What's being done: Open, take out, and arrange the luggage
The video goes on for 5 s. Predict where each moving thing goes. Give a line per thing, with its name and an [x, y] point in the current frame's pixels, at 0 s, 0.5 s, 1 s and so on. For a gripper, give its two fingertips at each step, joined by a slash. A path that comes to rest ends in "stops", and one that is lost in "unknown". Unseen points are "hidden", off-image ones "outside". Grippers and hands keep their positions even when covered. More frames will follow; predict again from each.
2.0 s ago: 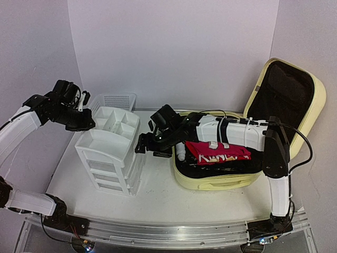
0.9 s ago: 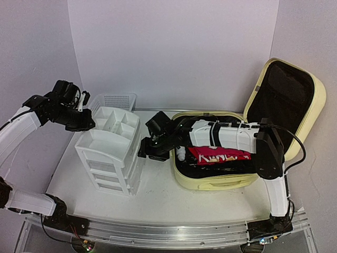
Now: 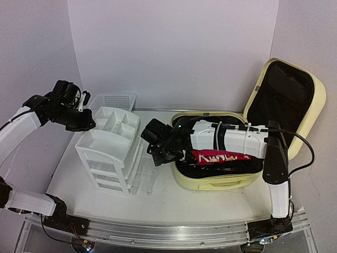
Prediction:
slim white box: hidden hidden [213, 137] [213, 137] [212, 136] [200, 138] [153, 152] [143, 160] stops
robot's right gripper: [158, 158]/[170, 155] [160, 159]/[175, 154] [175, 141]/[195, 137] [209, 127]/[223, 131] [209, 133]/[217, 135] [204, 126]/[209, 130] [147, 142]/[153, 147] [141, 152]/[148, 157] [140, 150]/[151, 157] [163, 120]/[179, 124] [180, 145]/[192, 145]

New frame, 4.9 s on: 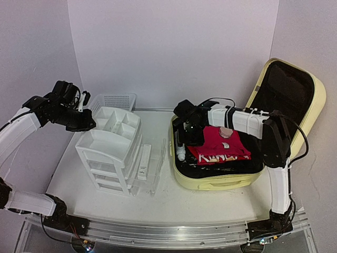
clear middle drawer: [137, 161] [137, 161] [137, 161] [137, 161] [137, 161] [137, 161] [137, 161] [137, 161] [137, 161] [137, 161] [125, 159]
white spray bottle: [180, 145] [180, 145] [180, 145] [182, 141] [180, 129] [152, 150] [153, 159] [153, 162] [153, 162] [153, 162] [142, 161]
robot's right gripper: [180, 145]/[192, 145] [177, 142]/[185, 142] [176, 143]/[185, 143] [177, 142]/[185, 142] [182, 117]/[189, 122] [145, 142]/[153, 146] [150, 152]/[159, 155] [148, 148]/[163, 151] [166, 143]/[177, 142] [167, 160]/[180, 156] [154, 160]/[172, 154]

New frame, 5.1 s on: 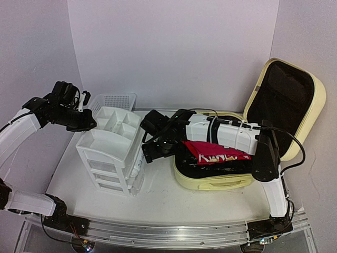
clear bottom drawer: [119, 169] [119, 169] [119, 169] [120, 169] [125, 170] [132, 172] [132, 172] [142, 173] stops
robot's right gripper: [148, 159]/[167, 152] [139, 164]/[160, 162] [139, 162]/[158, 164] [142, 163]/[156, 167] [147, 166]/[161, 166] [154, 168]/[170, 165] [147, 175]/[166, 169] [158, 173]/[168, 169] [150, 170]/[171, 161] [198, 135]/[219, 133] [221, 129]/[239, 132]

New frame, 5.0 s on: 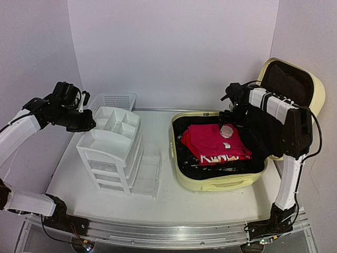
pink cosmetic compact: [226, 131] [226, 131] [226, 131] [168, 151] [150, 169] [147, 177] [146, 182] stops
robot's right gripper: [220, 128]/[238, 132] [219, 131]/[234, 133] [219, 130]/[232, 131] [168, 152]/[177, 143] [142, 174]/[151, 164] [143, 185]/[151, 172] [151, 174]/[164, 161] [164, 172]/[171, 165] [159, 174]/[166, 164] [163, 176]/[170, 165] [163, 183]/[166, 180]

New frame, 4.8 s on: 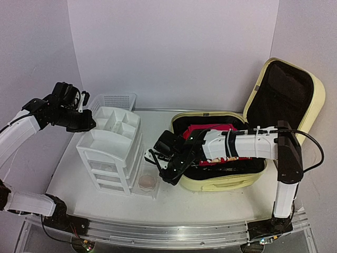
white drawer organizer: [112, 150] [112, 150] [109, 149] [108, 149] [108, 149] [108, 149] [108, 149] [98, 149] [84, 150] [67, 154] [62, 155]
clear middle drawer: [116, 157] [116, 157] [113, 156] [112, 156] [112, 155] [112, 155] [112, 155] [102, 156] [89, 156] [72, 160] [66, 161]
clear bottom drawer: [143, 173] [136, 172] [119, 168] [116, 168] [115, 168] [115, 168] [115, 168] [106, 167] [93, 166] [76, 171] [71, 172]
robot's left gripper: [93, 126]/[94, 126] [93, 126]/[95, 126] [91, 125]/[92, 125] [88, 125]/[90, 125] [76, 126]/[88, 126] [95, 111]/[109, 112] [123, 127]/[134, 129] [123, 132]/[132, 134] [108, 133]/[111, 134] [76, 138]/[79, 139] [65, 128]/[79, 134]
robot's right gripper: [165, 180]/[168, 176] [156, 179]/[161, 174] [138, 173]/[152, 164] [135, 176]/[152, 168] [135, 167]/[154, 157] [154, 165]/[173, 153] [164, 167]/[183, 154] [168, 167]/[188, 155] stops

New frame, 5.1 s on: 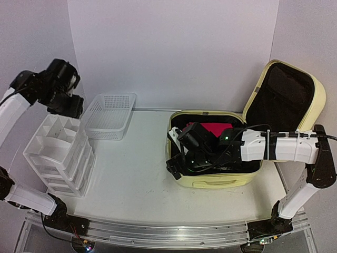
white perforated basket: [108, 116] [108, 116] [108, 116] [107, 116] [119, 116] [125, 125] [132, 134] [130, 139] stops
robot's left gripper: [66, 109]/[81, 112] [112, 101]/[127, 103] [121, 118]/[132, 123] [122, 123]/[124, 124] [123, 115]/[124, 117] [124, 113]/[125, 115] [127, 114]/[131, 120] [134, 117]/[144, 124] [149, 127]/[160, 131] [161, 142]/[172, 144] [170, 153]/[176, 153]
robot's right gripper: [168, 169]/[187, 156] [172, 166]/[192, 154] [177, 163]/[197, 152] [177, 164]/[197, 152] [177, 164]/[197, 153] [177, 162]/[198, 152] [177, 164]/[198, 153] [205, 157]/[226, 148] [236, 152]/[257, 145] [249, 142]/[264, 136] [251, 144]/[262, 139]

